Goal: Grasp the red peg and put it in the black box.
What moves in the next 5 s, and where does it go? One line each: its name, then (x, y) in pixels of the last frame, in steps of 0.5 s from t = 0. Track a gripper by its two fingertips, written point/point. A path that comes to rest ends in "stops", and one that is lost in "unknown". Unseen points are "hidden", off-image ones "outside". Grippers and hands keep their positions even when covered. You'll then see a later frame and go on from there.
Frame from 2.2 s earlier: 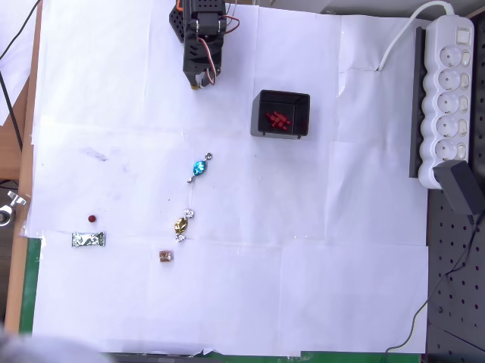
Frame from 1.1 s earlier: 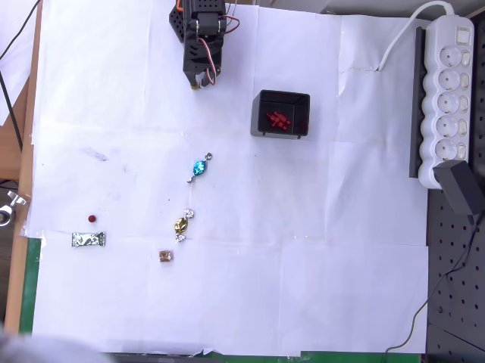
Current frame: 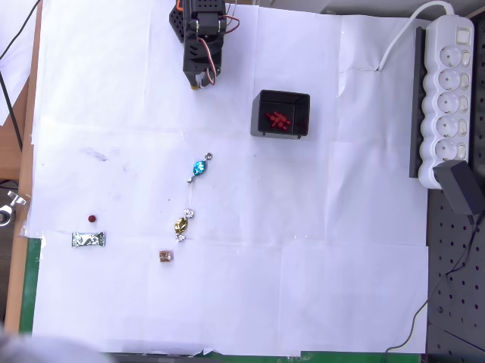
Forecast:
black robot gripper: (195, 88)/(202, 86) (196, 88)/(203, 87) (193, 106)/(199, 106) (174, 134)/(180, 134) (148, 138)/(154, 140) (133, 146)/(139, 148) (119, 154)/(124, 156) (108, 166)/(120, 171) (99, 181)/(123, 190) (91, 196)/(126, 209) (86, 204)/(126, 219)

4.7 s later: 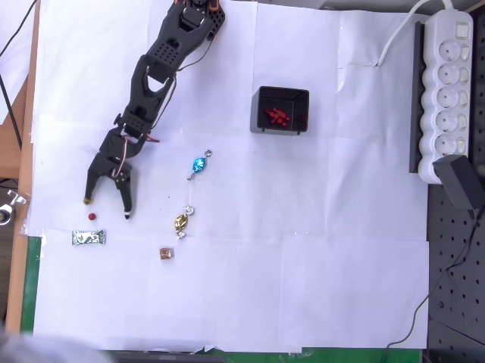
black robot gripper: (87, 202)/(127, 217) (85, 205)/(125, 221) (82, 209)/(122, 225) (81, 211)/(121, 228) (82, 212)/(122, 228) (83, 212)/(124, 228) (85, 213)/(124, 228) (88, 213)/(123, 228) (91, 214)/(123, 228) (89, 216)/(121, 231) (89, 216)/(111, 228)

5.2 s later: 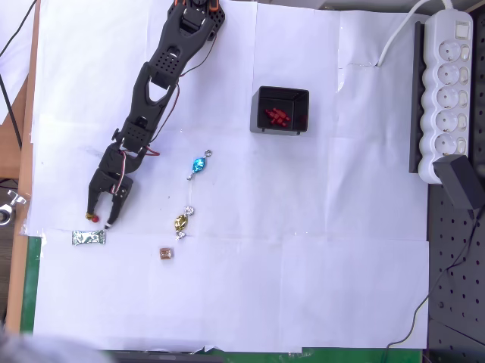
red peg: (95, 219) (102, 209) (118, 184) (195, 133) (263, 109) (284, 112) (277, 114) stops
black robot gripper: (89, 216)/(107, 228) (96, 207)/(107, 213) (114, 183)/(123, 188) (189, 133)/(199, 135) (259, 109)/(269, 107) (278, 112)/(302, 110) (264, 119)/(327, 119) (233, 109)/(273, 108) (203, 98)/(219, 97) (192, 86)/(199, 84) (192, 85)/(199, 84)

